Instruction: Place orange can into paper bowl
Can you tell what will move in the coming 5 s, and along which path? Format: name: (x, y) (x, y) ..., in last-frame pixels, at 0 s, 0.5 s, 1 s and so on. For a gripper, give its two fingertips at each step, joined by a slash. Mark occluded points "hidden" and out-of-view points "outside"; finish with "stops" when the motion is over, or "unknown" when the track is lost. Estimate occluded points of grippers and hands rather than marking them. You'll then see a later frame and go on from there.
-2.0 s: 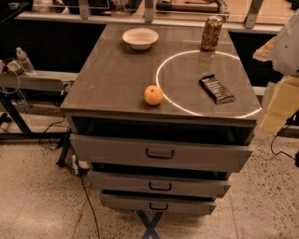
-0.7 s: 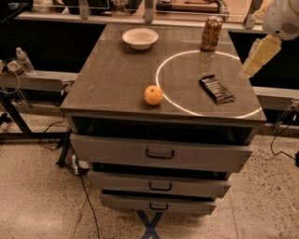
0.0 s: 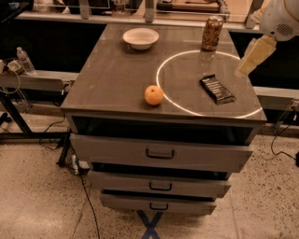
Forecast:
orange can: (211, 34) (211, 34) (211, 34) (211, 34) (211, 34) (211, 34) (211, 34) (211, 34) (211, 34) (210, 32) (205, 25)
robot gripper: (238, 75)/(239, 66) (229, 69)/(230, 61) (219, 61)/(222, 53) (209, 52)/(214, 44) (206, 48)/(211, 40) (199, 46)/(205, 37) (195, 39)/(202, 31) (195, 35)/(203, 27) (197, 34)/(205, 27) (201, 30)/(209, 25) (196, 23)/(205, 19)

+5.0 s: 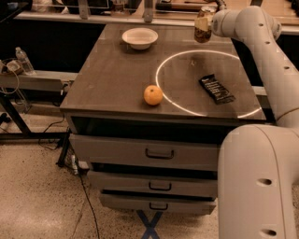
orange can: (205, 25) (198, 17) (194, 16) (174, 17) (160, 14) (151, 11) (146, 10) (145, 16) (143, 20) (141, 22) (140, 24)
robot gripper: (196, 23)/(205, 19) (190, 14)/(198, 11) (186, 14)/(194, 10) (165, 14)/(174, 11) (152, 13)/(161, 8) (143, 10)/(153, 6) (137, 10)/(150, 5) (136, 18)/(150, 11) (134, 22)/(149, 14) (132, 25)/(146, 17) (130, 26)/(145, 19)

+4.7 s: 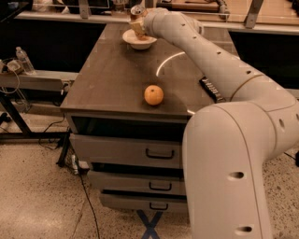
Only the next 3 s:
orange can: (140, 23) (139, 25) (139, 27) (138, 29) stops
robot gripper: (131, 25)/(145, 18) (130, 27)/(144, 19) (126, 31)/(144, 18) (122, 36)/(144, 16) outside outside outside

